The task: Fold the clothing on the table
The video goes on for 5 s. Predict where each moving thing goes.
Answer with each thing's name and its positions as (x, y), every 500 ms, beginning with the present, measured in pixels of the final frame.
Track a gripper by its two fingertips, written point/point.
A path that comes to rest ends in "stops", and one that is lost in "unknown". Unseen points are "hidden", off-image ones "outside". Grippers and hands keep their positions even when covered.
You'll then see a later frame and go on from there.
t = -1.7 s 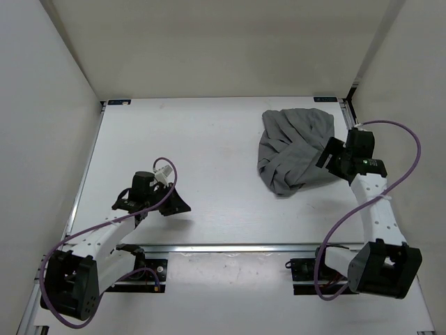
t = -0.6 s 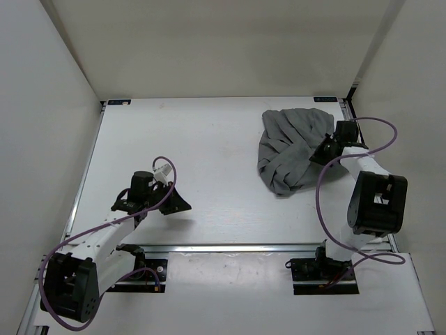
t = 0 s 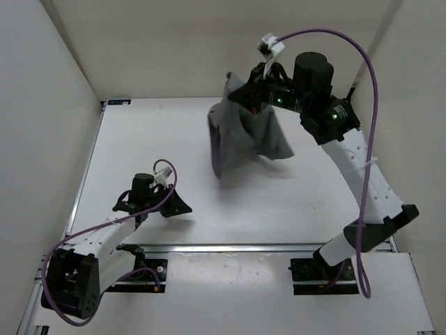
grey pleated skirt: (244, 130) (252, 181) (256, 206) (256, 206) (256, 206) (260, 191) (260, 182) (259, 181) (258, 182) (256, 184) (257, 186)
robot's left gripper: (191, 210)/(191, 210) (191, 211)/(191, 211) (194, 196)/(194, 196) (202, 184)/(202, 184) (199, 192)/(199, 192) (198, 191)/(198, 191) (198, 193)/(198, 193) (196, 194)/(196, 194) stops
robot's right gripper: (229, 96)/(229, 96) (295, 146)/(295, 146) (302, 149)/(314, 151) (277, 154)/(285, 157) (264, 167)/(268, 169) (266, 150)/(266, 150) (265, 141)/(273, 142) (274, 148)/(283, 148) (278, 154)/(283, 154) (274, 153)/(274, 153) (317, 164)/(323, 167)

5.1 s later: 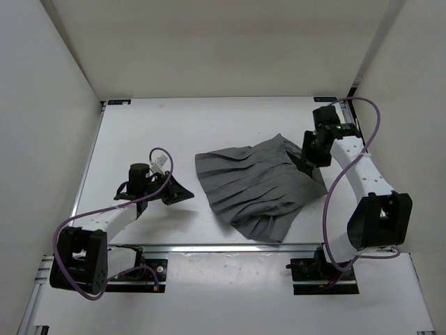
grey pleated skirt: (259, 187) (258, 187) (258, 188) (258, 188) (257, 190) (249, 195) (241, 199) stops
robot's left gripper: (193, 195)/(193, 195) (195, 196)/(195, 196) (194, 198)/(194, 198) (192, 199)/(192, 199) (191, 199)/(191, 199) (191, 200)/(191, 200) (201, 169)/(202, 169) (219, 171)/(223, 175) (234, 156)/(238, 161) (239, 158)/(245, 167) (227, 154)/(234, 163)
robot's right gripper: (304, 163)/(316, 166) (290, 157)/(298, 161) (289, 159)/(296, 163) (287, 163)/(291, 167) (287, 166)/(292, 170) (278, 171)/(278, 171) (256, 158)/(256, 158) (249, 142)/(249, 142) (245, 146)/(245, 146) stops

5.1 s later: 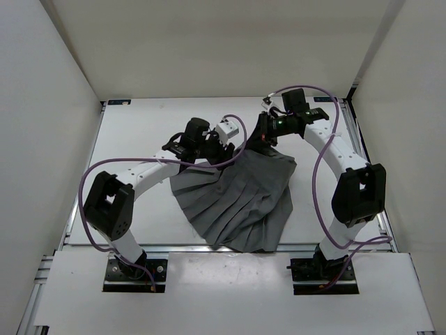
grey pleated skirt: (238, 197) (238, 197) (239, 197) (237, 197) (224, 202) (217, 207) (215, 208) (214, 208) (212, 208) (211, 208) (217, 188)
robot's left gripper: (226, 153)/(234, 163) (232, 148)/(240, 158) (240, 149)/(247, 157) (245, 154)/(245, 154) (202, 169)/(202, 169) (194, 189)/(194, 189) (190, 184)/(190, 185) (186, 187)/(186, 187) (185, 186)/(185, 186) (184, 186)/(185, 186) (179, 147)/(179, 147)
robot's right gripper: (243, 147)/(243, 147) (243, 147)/(243, 147) (243, 147)/(243, 147) (243, 145)/(243, 145) (264, 145)/(267, 146) (261, 154)/(264, 156) (255, 146)/(258, 148) (251, 153)/(254, 154) (245, 151)/(247, 152) (241, 149)/(241, 149) (269, 135)/(269, 135)

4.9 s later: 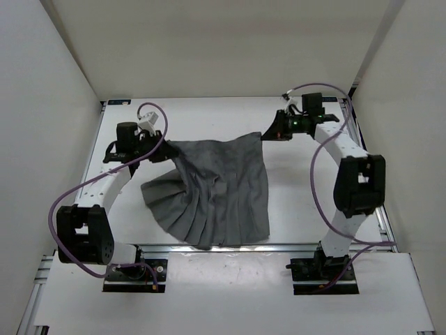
grey pleated skirt: (215, 192) (225, 175) (219, 184) (212, 196) (210, 199) (209, 195) (208, 193) (209, 193) (211, 192) (217, 164) (225, 143)
robot's left gripper: (178, 153)/(178, 153) (187, 138)/(187, 138) (190, 183)/(191, 183) (171, 196)/(172, 196) (170, 192)/(170, 192) (173, 185)/(173, 184) (173, 183)/(173, 183) (172, 183)/(172, 183) (171, 183)/(171, 182) (180, 126)/(181, 125) (176, 120)/(176, 120)
robot's right gripper: (262, 139)/(262, 139) (280, 128)/(280, 128) (270, 185)/(270, 185) (268, 200)/(268, 200) (258, 191)/(267, 190) (257, 206)/(267, 197) (250, 209)/(257, 199) (244, 190)/(244, 189) (243, 187)/(243, 187) (270, 116)/(270, 116) (278, 108)/(278, 108)

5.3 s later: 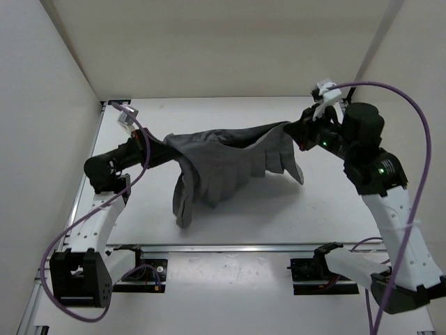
grey pleated skirt: (230, 164) (242, 191) (241, 181) (242, 187) (238, 178) (233, 149) (233, 188) (234, 184) (235, 173) (243, 165) (252, 157)
robot's left gripper: (183, 151)/(183, 151) (183, 153)/(183, 153) (192, 142)/(192, 142) (192, 168)/(192, 168) (183, 121)/(184, 121) (186, 148)/(186, 148) (188, 209)/(188, 209) (183, 197)/(183, 197) (188, 170)/(189, 170) (171, 136)/(175, 133) (197, 167)/(201, 165)
robot's right gripper: (285, 126)/(285, 126) (280, 131)/(280, 131) (276, 128)/(276, 128) (282, 145)/(282, 145) (281, 103)/(281, 103) (284, 135)/(284, 135) (282, 206)/(282, 206) (275, 182)/(275, 182) (272, 156)/(272, 156) (292, 141)/(311, 145) (307, 158)/(321, 164)

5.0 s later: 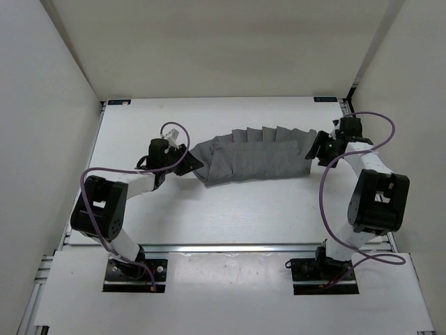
grey pleated skirt: (253, 156) (254, 156) (249, 169) (245, 179) (245, 179) (245, 182) (247, 175) (246, 168) (245, 167) (241, 167) (238, 167)
robot's left gripper: (199, 166)/(202, 164) (225, 165)/(225, 165) (203, 189)/(203, 189) (193, 174)/(193, 174) (192, 164)/(192, 164) (194, 177)/(194, 177) (193, 179)/(193, 179) (188, 181)/(188, 181) (189, 178)/(189, 178) (190, 182)/(190, 182) (195, 187)/(195, 187)
robot's right gripper: (306, 158)/(317, 163) (274, 152)/(274, 152) (260, 195)/(260, 195) (278, 171)/(286, 174) (289, 167)/(297, 170) (284, 179)/(284, 179) (280, 151)/(280, 151) (285, 151)/(293, 154) (302, 154)/(313, 159) (287, 167)/(293, 173) (279, 179)/(279, 179)

